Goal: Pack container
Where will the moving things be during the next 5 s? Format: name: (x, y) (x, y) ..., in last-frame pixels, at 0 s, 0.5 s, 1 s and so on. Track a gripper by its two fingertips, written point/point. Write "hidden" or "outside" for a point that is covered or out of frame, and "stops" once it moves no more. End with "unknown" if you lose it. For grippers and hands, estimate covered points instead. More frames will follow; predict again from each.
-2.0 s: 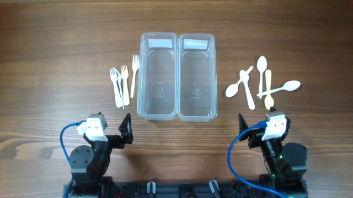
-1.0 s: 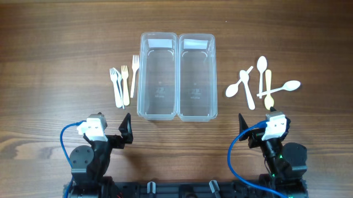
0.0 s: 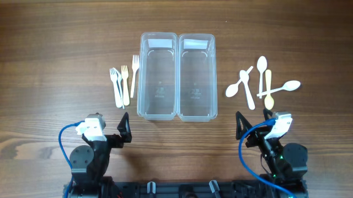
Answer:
thick white plastic spoon: (247, 89) (247, 89) (247, 89) (247, 89) (247, 89) (247, 89) (248, 90) (245, 81) (229, 65) (194, 81) (191, 96)
robot's left gripper: (99, 114)/(126, 113) (90, 110)/(119, 107) (91, 93)/(119, 87) (94, 96)/(121, 90) stops
robot's right gripper: (238, 113)/(263, 110) (246, 99)/(272, 100) (251, 64)/(279, 69) (247, 81)/(267, 84) (242, 86)/(257, 88) (239, 88)/(251, 89) (245, 88)/(250, 89) (250, 87)/(252, 88) (222, 64)/(224, 64) (188, 82)/(197, 81) (227, 52)/(244, 55)

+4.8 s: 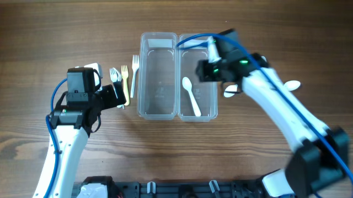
white plastic spoon: (261, 74) (261, 74) (261, 74) (261, 74) (262, 74) (261, 60) (234, 50) (198, 69) (201, 74) stops
robot's right gripper: (201, 68)/(214, 68) (255, 53)/(274, 59) (249, 76)/(264, 78) (257, 80)/(266, 82) (259, 82)/(263, 83) (264, 75)/(264, 75) (227, 57)/(228, 57) (195, 77)/(201, 76) (252, 49)/(269, 54) (274, 77)/(285, 87) (266, 87)/(275, 96)

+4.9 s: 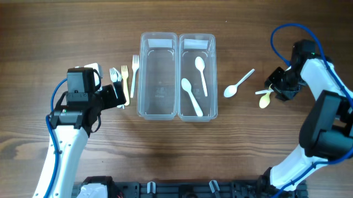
white plastic spoon: (280, 89) (281, 89) (282, 89) (283, 69) (235, 60) (202, 78) (197, 86) stops
white plastic spoon: (238, 85) (238, 85) (238, 85) (238, 85) (238, 85) (238, 85) (238, 85) (238, 85) (238, 85) (238, 85) (226, 78)
robot's right gripper: (266, 87)/(275, 95) (273, 89)/(278, 94) (274, 93)/(276, 95) (278, 79)/(279, 80) (223, 64)/(223, 64) (194, 83)/(205, 81) (221, 68)/(238, 64) (249, 69)/(262, 74) (241, 77)/(250, 83) (238, 84)/(239, 84) (240, 69)/(240, 69)

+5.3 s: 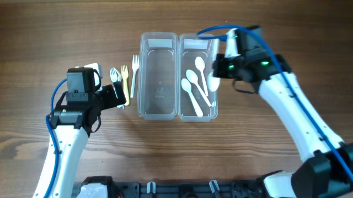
white plastic spoon: (214, 70) (192, 85) (187, 94) stops
yellow plastic spoon: hidden hidden (271, 94) (271, 94) (271, 94) (269, 94) (266, 90) (243, 81) (241, 81) (242, 81) (242, 72)
robot's right gripper: (213, 66)/(213, 66) (187, 81)/(199, 79) (268, 45)/(290, 49) (266, 80)/(281, 78) (263, 94)/(275, 91) (270, 96)/(271, 96) (266, 91)/(267, 91) (249, 63)/(250, 63) (243, 70)/(250, 72) (238, 79)/(245, 82) (243, 81)/(244, 82)

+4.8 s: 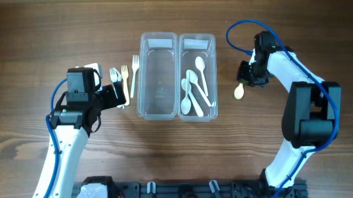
thick white plastic spoon: (191, 97) (191, 97) (191, 97) (191, 97) (191, 97) (191, 97) (191, 97) (192, 97) (205, 97) stops
white plastic spoon: (201, 74) (201, 74) (201, 74) (203, 74) (204, 74) (205, 73) (205, 73) (206, 73) (217, 73) stops
white plastic spoon: (197, 86) (197, 86) (197, 86) (196, 86) (195, 85) (194, 85) (194, 85) (195, 85) (207, 85) stops
white plastic spoon: (186, 96) (186, 96) (186, 96) (186, 96) (186, 96) (186, 96) (186, 96) (188, 96) (199, 96) stops
yellow plastic spoon: (242, 81) (240, 53) (199, 74) (199, 76) (199, 79) (199, 81) (199, 81) (200, 81) (212, 81) stops
clear plastic container: (158, 76) (158, 76) (158, 76) (158, 76) (158, 76) (158, 76) (158, 76) (160, 76) (172, 77) stops
clear plastic container: (197, 78) (197, 78) (197, 78) (197, 78) (197, 78) (197, 78) (197, 78) (200, 78) (211, 78) stops
robot's left gripper: (94, 96)/(121, 90) (94, 96)/(121, 90) (94, 96)/(121, 90) (99, 99)/(125, 92) (100, 102)/(123, 90) (103, 87)/(123, 78) (120, 71)/(121, 71) (139, 70)/(139, 70) (133, 74)/(148, 73) (117, 78)/(122, 77) (115, 83)/(120, 82)
robot's right gripper: (241, 82)/(243, 82) (235, 54)/(237, 54) (197, 74)/(199, 74) (238, 39)/(265, 41) (271, 53)/(300, 64) (262, 64)/(289, 74) (260, 64)/(287, 75) stops

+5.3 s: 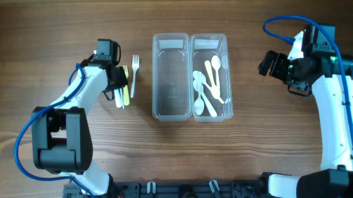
light blue plastic fork: (116, 87) (116, 87) (115, 88) (130, 86) (165, 85) (179, 95) stops
robot's left gripper: (111, 85)/(118, 83) (112, 89)/(119, 87) (115, 87)/(116, 87) (123, 74)/(123, 74) (170, 78)/(171, 78) (168, 85)/(175, 86) (124, 71)/(139, 68) (127, 80)/(137, 78) (132, 71)/(142, 69) (134, 73)/(142, 72) (136, 77)/(136, 77)

